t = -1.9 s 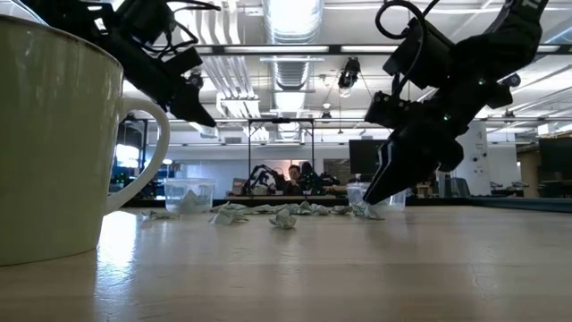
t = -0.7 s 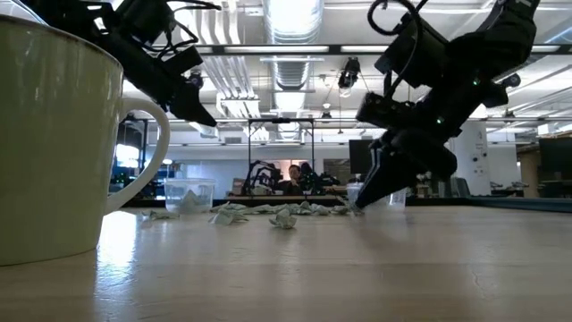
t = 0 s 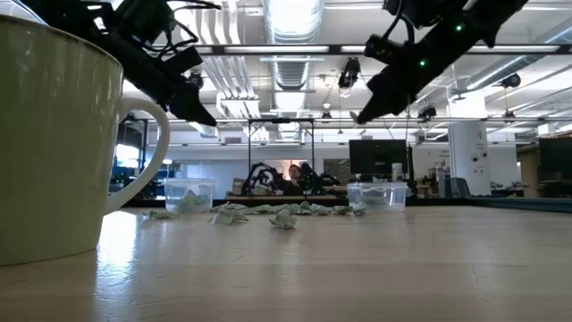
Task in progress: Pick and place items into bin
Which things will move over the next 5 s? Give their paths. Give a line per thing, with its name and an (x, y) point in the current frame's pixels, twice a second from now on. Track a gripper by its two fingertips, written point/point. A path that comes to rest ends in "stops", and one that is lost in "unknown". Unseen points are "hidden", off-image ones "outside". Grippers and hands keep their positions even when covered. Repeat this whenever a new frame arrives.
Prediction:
crumpled paper scrap: (357, 118) (365, 150) (371, 190) (374, 201) stops
crumpled paper scrap: (160, 216) (160, 216) (160, 216) (160, 216) (160, 216) (160, 216) (160, 216) (160, 216) (159, 215) (175, 189) (199, 149)
robot's left gripper: (212, 123)/(215, 125) (212, 123)/(215, 125) (212, 123)/(215, 125) (220, 122)/(221, 123) (226, 120)/(220, 115) (170, 182)/(166, 183) (161, 190)/(160, 192) (154, 217)/(152, 221) (154, 216)/(153, 218) (161, 210)/(161, 210) (199, 146)/(199, 146)
robot's right gripper: (359, 122)/(360, 121) (363, 151)/(363, 151) (364, 166)/(367, 164) (356, 133)/(359, 132) (373, 155)/(371, 155) (373, 155)/(371, 154) (374, 156)/(372, 156) stops

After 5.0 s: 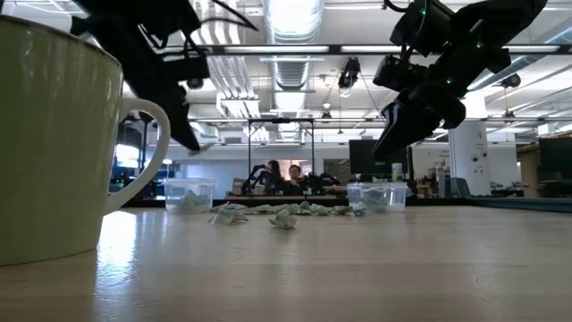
crumpled paper scrap: (199, 149) (192, 145) (189, 159) (191, 158) (191, 191) (190, 204) stops
robot's left gripper: (198, 150)/(198, 150) (190, 146)/(190, 146) (188, 160)/(188, 161) (190, 159)/(190, 160) (188, 158)/(190, 162) (197, 139)/(200, 143) (198, 129)/(198, 133) stops
robot's right gripper: (375, 158)/(374, 158) (376, 158)/(374, 158) (376, 158)/(374, 158) (376, 158)/(374, 158) (375, 158)/(374, 158) (369, 153)/(368, 153) (344, 146)/(342, 149) (324, 161)/(321, 163) (283, 176)/(275, 179) (286, 222)/(276, 223) (291, 226)/(283, 226)

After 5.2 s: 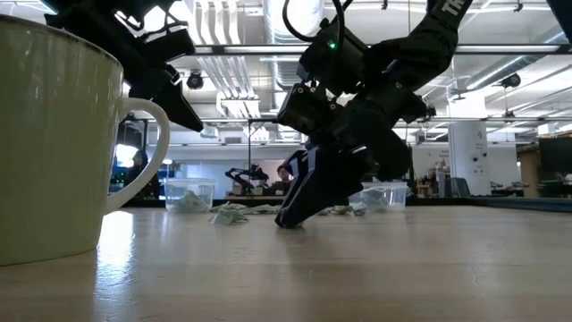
crumpled paper ball: (289, 220) (293, 187) (329, 111) (369, 122) (381, 149) (381, 162) (381, 179) (381, 195) stops
robot's left gripper: (201, 126)/(202, 129) (201, 126)/(202, 129) (201, 126)/(202, 129) (204, 124)/(204, 127) (204, 124)/(204, 127) (203, 124)/(204, 127) (206, 123)/(206, 126) (223, 137)/(220, 136) (238, 202)/(233, 204) (238, 219)/(232, 222) (237, 219)/(232, 222)
robot's right gripper: (289, 226)/(284, 226) (279, 182)/(277, 183) (325, 113)/(324, 113) (362, 122)/(363, 122) (371, 156)/(372, 154) (371, 159)/(372, 157) (360, 157)/(362, 156) (361, 163)/(358, 164) stops

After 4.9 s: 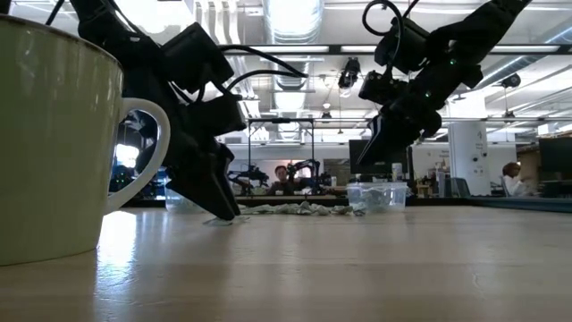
crumpled paper scrap: (226, 218) (226, 218) (215, 192) (201, 161) (190, 142) (186, 170) (182, 193) stops
robot's left gripper: (237, 219)/(232, 222) (236, 220)/(234, 221) (251, 192)/(251, 192) (217, 127)/(217, 127) (191, 143)/(191, 143) (188, 170)/(188, 171) (198, 150)/(199, 156) (205, 99)/(208, 102) stops
robot's right gripper: (361, 166)/(360, 166) (361, 166)/(359, 166) (361, 166)/(359, 166) (361, 166)/(359, 167) (360, 166)/(359, 166) (360, 166)/(359, 166) (360, 166)/(359, 166) (354, 163)/(353, 163) (360, 187)/(359, 186) (362, 207)/(360, 205) (363, 217)/(361, 214)

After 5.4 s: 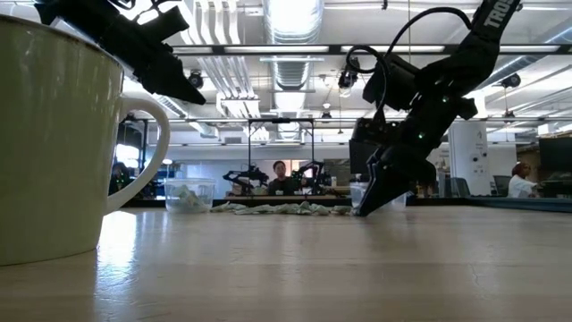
crumpled paper scrap: (357, 210) (351, 185) (349, 163) (363, 148) (371, 149) (372, 165) (371, 184) (371, 196) stops
robot's left gripper: (202, 98)/(204, 101) (202, 98)/(204, 101) (202, 97)/(205, 100) (203, 97)/(205, 99) (206, 94)/(209, 97) (206, 95)/(208, 97) (206, 94)/(208, 97) (207, 95)/(209, 97) (242, 124)/(241, 127) (257, 170)/(256, 172) (258, 197)/(258, 200)
robot's right gripper: (363, 216)/(362, 215) (352, 193)/(352, 193) (346, 161)/(346, 161) (364, 148)/(364, 148) (371, 152)/(371, 152) (370, 154)/(370, 154) (369, 155)/(370, 154) (362, 158)/(365, 156) (352, 151)/(352, 152) stops

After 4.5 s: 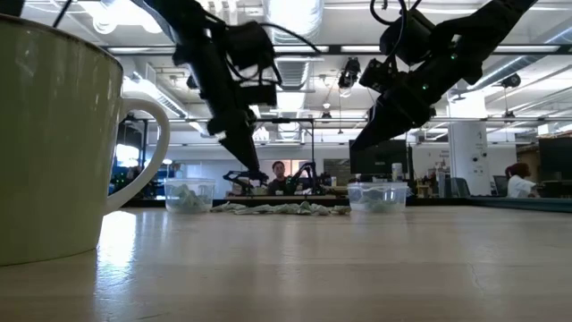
crumpled paper scrap: (190, 204) (190, 204) (190, 204) (190, 204) (190, 204) (190, 204) (190, 204) (184, 204) (173, 205) (167, 205) (167, 205)
crumpled paper scrap: (182, 194) (182, 194) (182, 194) (182, 194) (182, 194) (182, 194) (182, 194) (176, 194) (165, 194) (158, 194) (158, 194)
crumpled paper scrap: (252, 210) (252, 210) (252, 210) (252, 210) (246, 207) (222, 194) (198, 181) (182, 179) (172, 184) (165, 189) (165, 192)
clear plastic tub: (189, 195) (189, 195) (189, 195) (189, 195) (189, 195) (189, 195) (189, 195) (183, 195) (173, 196) (167, 196) (167, 196)
robot's left gripper: (257, 170)/(256, 172) (258, 197)/(258, 200) (258, 203)/(259, 206) (257, 214)/(257, 217) (257, 208)/(258, 208) (234, 159)/(234, 159) (204, 166)/(204, 167) (187, 181)/(187, 181) (170, 186)/(170, 187) (171, 184)/(171, 185) (189, 150)/(190, 153)

